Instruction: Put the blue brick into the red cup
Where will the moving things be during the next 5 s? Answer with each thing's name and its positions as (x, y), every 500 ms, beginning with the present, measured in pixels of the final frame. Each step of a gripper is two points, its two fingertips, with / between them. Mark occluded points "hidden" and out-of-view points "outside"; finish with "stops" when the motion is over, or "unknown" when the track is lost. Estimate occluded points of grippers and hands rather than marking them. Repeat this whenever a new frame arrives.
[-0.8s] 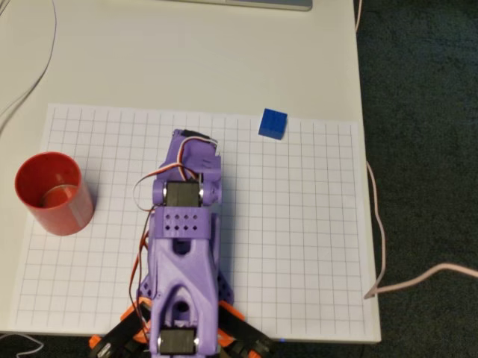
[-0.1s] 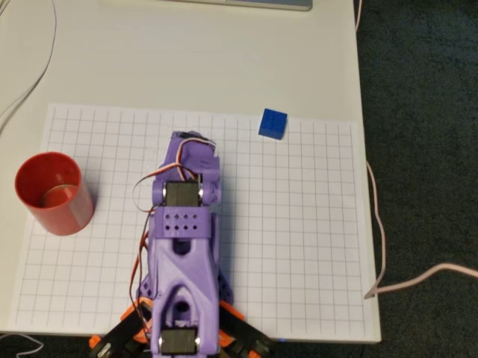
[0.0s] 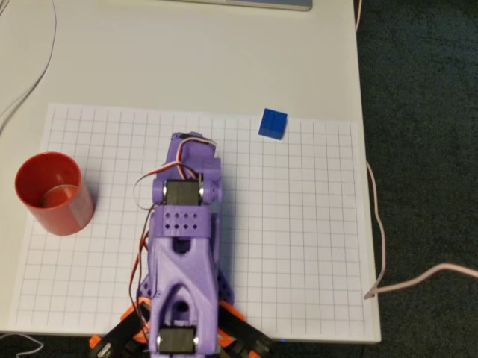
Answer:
gripper: (194, 148)/(195, 142) (236, 111)/(236, 111) (244, 78)/(244, 78) (268, 110)/(268, 110) (265, 108)/(265, 106) (264, 137)/(267, 87) (272, 138)/(272, 98) (291, 122)/(295, 106) (202, 36)/(201, 15) (24, 114)/(7, 93) (56, 193)/(40, 176)

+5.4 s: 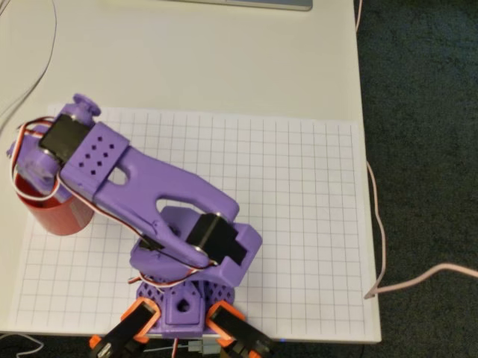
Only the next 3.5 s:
blue brick: hidden (52, 195) (69, 199) stops
gripper: (50, 184)/(32, 164) (62, 183)/(14, 133) (64, 182)/(14, 134) (134, 83)/(134, 83) (193, 56)/(193, 56) (182, 135)/(182, 135) (183, 154)/(183, 154) (183, 154)/(183, 154)

